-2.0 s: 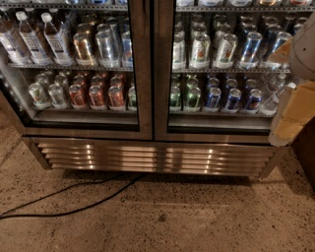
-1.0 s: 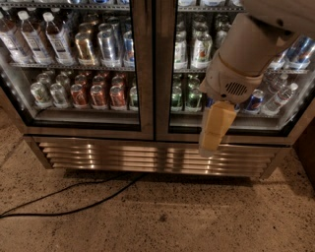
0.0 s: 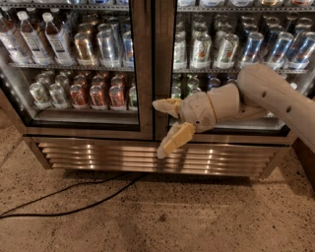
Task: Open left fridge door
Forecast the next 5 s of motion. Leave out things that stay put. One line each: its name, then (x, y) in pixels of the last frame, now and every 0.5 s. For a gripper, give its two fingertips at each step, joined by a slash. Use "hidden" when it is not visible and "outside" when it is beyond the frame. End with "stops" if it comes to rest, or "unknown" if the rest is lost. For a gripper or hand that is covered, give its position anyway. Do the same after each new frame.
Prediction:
robot gripper: (154, 104)/(160, 156) (156, 105)/(164, 157) (157, 95)/(165, 155) (156, 79)/(163, 152) (156, 64)/(162, 149) (151, 62)/(162, 149) (146, 60)/(163, 149) (148, 62)/(160, 149) (155, 61)/(151, 148) (159, 49)/(136, 130) (158, 41)/(132, 117)

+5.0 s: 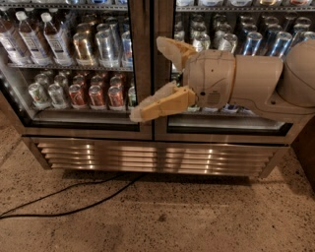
steel-framed glass fridge door: (77, 68) (77, 68) (77, 68) (77, 75) (76, 82) (82, 85) (99, 80) (99, 80) (99, 80) (98, 80) (96, 78)
robot gripper: (158, 41)/(132, 117) (161, 23)/(128, 87) (160, 29)/(128, 89) (160, 29)/(129, 89) (160, 29)/(129, 89) (162, 31)/(128, 87) (188, 27)/(132, 83) (188, 27)/(129, 70) (188, 27)/(137, 56) (182, 28)/(143, 47) (167, 32)/(142, 48)

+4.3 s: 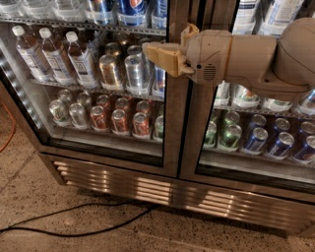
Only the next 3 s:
steel-framed glass fridge door: (99, 80) (97, 78) (95, 76) (84, 79) (55, 90) (71, 82) (64, 88)
robot gripper: (188, 27)/(144, 47) (172, 31)/(142, 48) (156, 35)/(141, 48) (144, 40)/(139, 49) (138, 44)/(136, 49) stops

